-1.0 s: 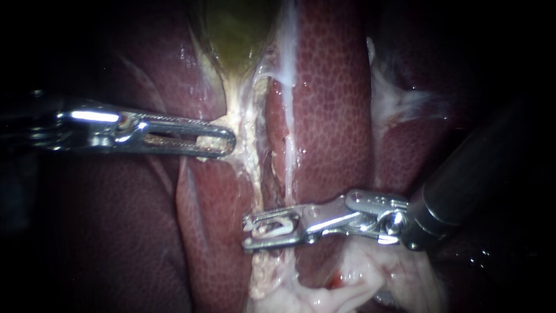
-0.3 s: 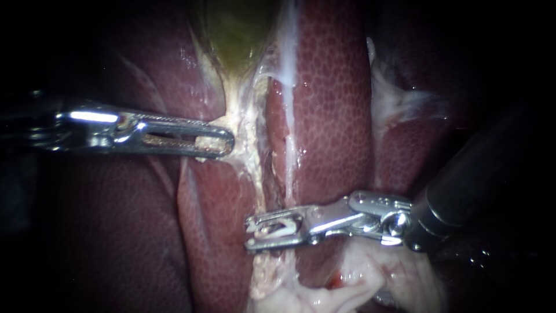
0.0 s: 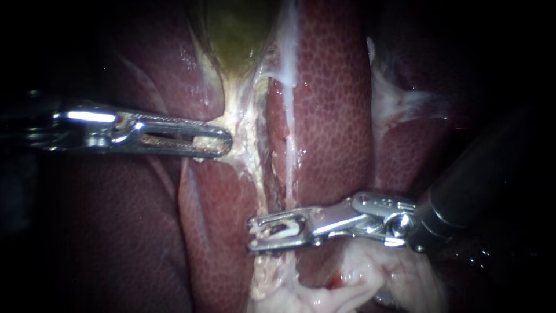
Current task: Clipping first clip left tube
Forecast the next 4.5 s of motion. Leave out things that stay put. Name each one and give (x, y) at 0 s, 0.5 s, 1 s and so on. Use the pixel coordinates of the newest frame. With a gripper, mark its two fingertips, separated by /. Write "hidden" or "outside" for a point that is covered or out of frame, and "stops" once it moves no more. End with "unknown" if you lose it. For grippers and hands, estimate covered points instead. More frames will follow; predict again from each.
white surgical clip: (276, 230) (292, 223) (299, 212) (286, 217) (272, 222) (265, 234) (254, 239) (247, 241) (241, 244) (238, 246)
cream-colored tissue duct: (261, 216) (258, 215) (255, 215) (253, 215) (251, 215) (245, 217) stops
left gripper: (230, 136)/(230, 147) (223, 133)/(223, 144) (214, 133)/(214, 144) stops
right gripper: (250, 222)/(249, 250) (265, 215)/(266, 242) (274, 203)/(272, 232) (262, 204)/(259, 237) (250, 206)/(246, 240) (243, 217)/(239, 256) (227, 223)/(232, 263) (220, 228)/(224, 266) (214, 237)/(218, 261) (211, 244)/(214, 256)

